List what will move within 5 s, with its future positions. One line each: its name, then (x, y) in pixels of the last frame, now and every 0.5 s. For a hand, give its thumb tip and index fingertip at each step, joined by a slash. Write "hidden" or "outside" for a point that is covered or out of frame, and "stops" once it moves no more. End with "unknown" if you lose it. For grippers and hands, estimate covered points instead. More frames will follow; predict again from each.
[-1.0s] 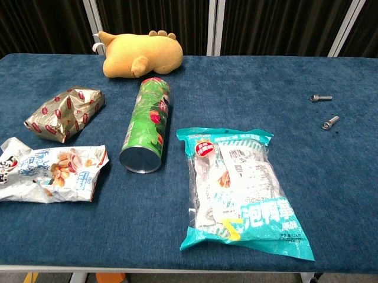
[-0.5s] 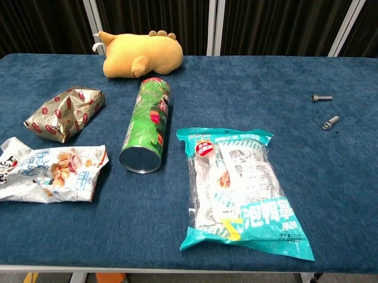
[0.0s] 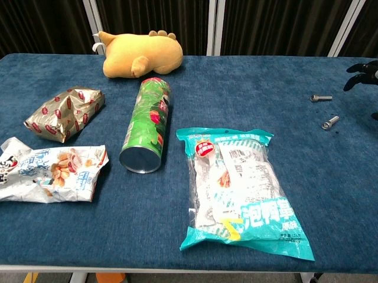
silver socket head bolt: (330, 123) (330, 123) (330, 123) (334, 126) (335, 127) (339, 129) (337, 124) (333, 123) stops
right robot hand: (373, 116)/(345, 90) (348, 123)/(327, 107) (344, 125)/(330, 116) (347, 127)/(338, 122) (348, 129)/(340, 124) (351, 127)/(343, 124) (349, 117)/(341, 114) (345, 114)/(337, 111) (342, 114)/(334, 112) (343, 117)/(334, 114) (351, 111)/(326, 85)

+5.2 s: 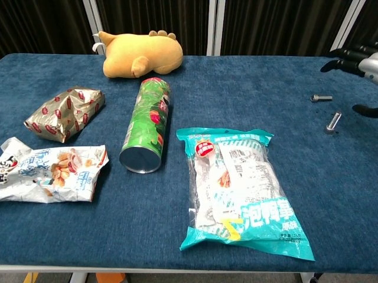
silver socket head bolt: (321, 98) (321, 98) (321, 98) (321, 99) (322, 100) (324, 103) (324, 102) (320, 100) (313, 99) (308, 98) (306, 99)
right robot hand: (354, 108)/(322, 71) (358, 103)/(337, 73) (343, 105)/(328, 83) (334, 107)/(324, 93) (333, 106)/(326, 98) (333, 106)/(328, 100) (333, 102)/(329, 97) (330, 98)/(325, 94) (324, 95)/(319, 92) (318, 93)/(313, 90) (314, 94)/(309, 91)

